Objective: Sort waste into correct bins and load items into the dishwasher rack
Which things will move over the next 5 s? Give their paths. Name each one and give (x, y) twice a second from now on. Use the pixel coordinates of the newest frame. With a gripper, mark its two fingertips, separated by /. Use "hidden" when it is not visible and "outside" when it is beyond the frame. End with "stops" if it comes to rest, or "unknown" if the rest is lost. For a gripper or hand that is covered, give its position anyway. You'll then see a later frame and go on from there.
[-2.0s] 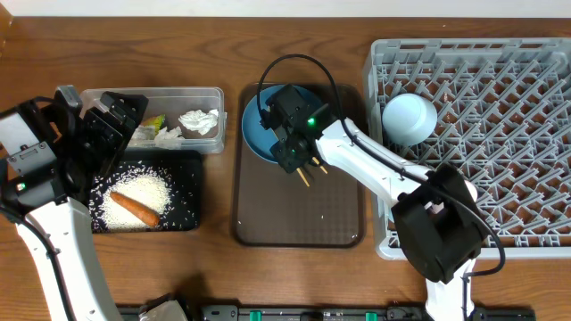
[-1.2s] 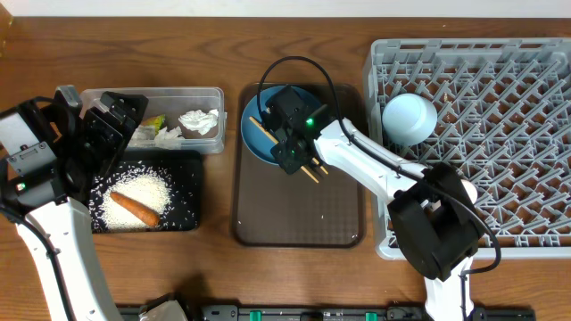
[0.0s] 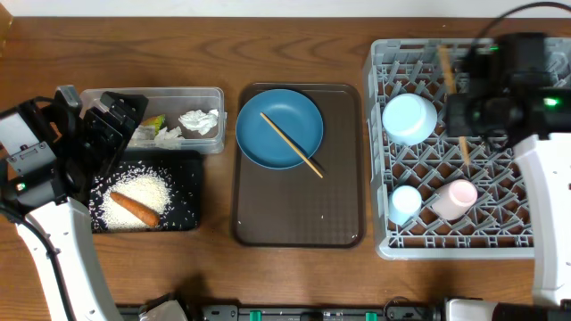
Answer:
wooden chopstick: (454, 106) (474, 111) (474, 120) (473, 119) (470, 122) (460, 134) stops
robot's right gripper: (460, 115)/(460, 115) (474, 121)/(475, 121) (474, 130)/(474, 130) (480, 129)/(480, 129) (468, 129)/(473, 129) (464, 129)/(473, 129) (425, 102)/(438, 101) (330, 119)/(345, 109) (297, 143)/(315, 129) (295, 148)/(313, 135) (282, 148)/(298, 135)

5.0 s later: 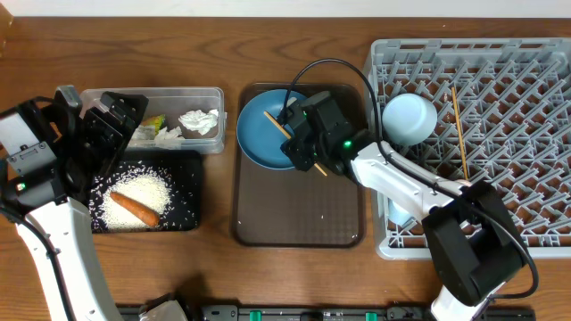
wooden chopstick: (295, 144) (295, 144) (292, 146) (310, 134) (357, 104) (457, 101) (464, 116) (464, 123) (458, 137) stops
robot's right gripper: (282, 148)/(298, 135) (285, 152)/(297, 142) (289, 147)/(293, 144) (291, 145)/(291, 144) (343, 100)/(344, 100) (456, 103)/(456, 103) (464, 116)/(465, 116) (462, 119)/(465, 119) (455, 119)/(466, 119) (419, 101)/(431, 99) (299, 131)/(313, 121)

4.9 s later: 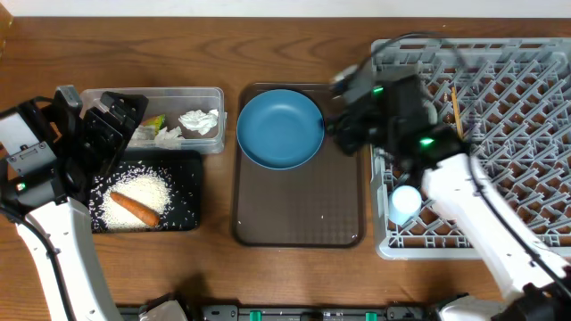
dark blue plate: (280, 129) (280, 129) (280, 129) (280, 129) (280, 129) (283, 130) (286, 130) (290, 130) (290, 130) (291, 130) (296, 132)
robot's right gripper: (315, 124)/(328, 114) (263, 154)/(294, 137) (252, 164)/(271, 151) (244, 162)/(263, 147) (253, 162)/(261, 155) (254, 164)/(263, 157) (260, 161)/(264, 157) (263, 166)/(269, 160) stops

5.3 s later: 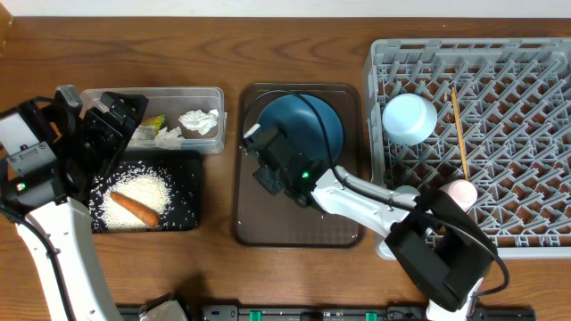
dark blue plate: (299, 133) (315, 95) (398, 69) (452, 74) (467, 88) (477, 96) (473, 91) (468, 86) (473, 86) (464, 82) (451, 76)
robot's right gripper: (264, 159)/(264, 159) (268, 124)/(268, 124) (394, 80)/(394, 80) (472, 84)/(472, 84) (485, 88)/(485, 88) (489, 89)/(489, 89) (482, 84)/(482, 84) (474, 80)/(474, 80) (480, 84)/(480, 84) (487, 83)/(487, 83) (456, 58)/(456, 58)

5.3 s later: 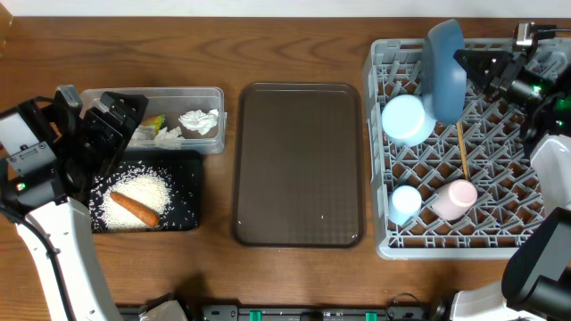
dark blue plate: (443, 72) (466, 86) (487, 95) (497, 123) (497, 130) stops
robot's right gripper: (456, 54)/(456, 54) (474, 81)/(474, 81) (512, 93)/(512, 93) (568, 125)/(562, 131) outside (448, 80)/(444, 79) (354, 68)/(349, 75) (322, 91)/(347, 96) (380, 87)/(421, 90) (414, 71)/(467, 69) (414, 77)/(466, 76)

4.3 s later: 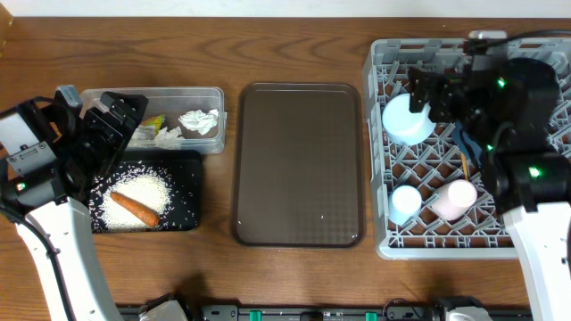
robot's right gripper: (411, 71)/(463, 69) (414, 73)/(467, 71) (413, 83)/(465, 82) (413, 95)/(466, 94) (439, 158)/(499, 151) (423, 177)/(478, 168) (412, 179)/(462, 174) (408, 186)/(458, 179) (413, 185)/(463, 180) (417, 184)/(468, 180) (417, 184)/(468, 180)

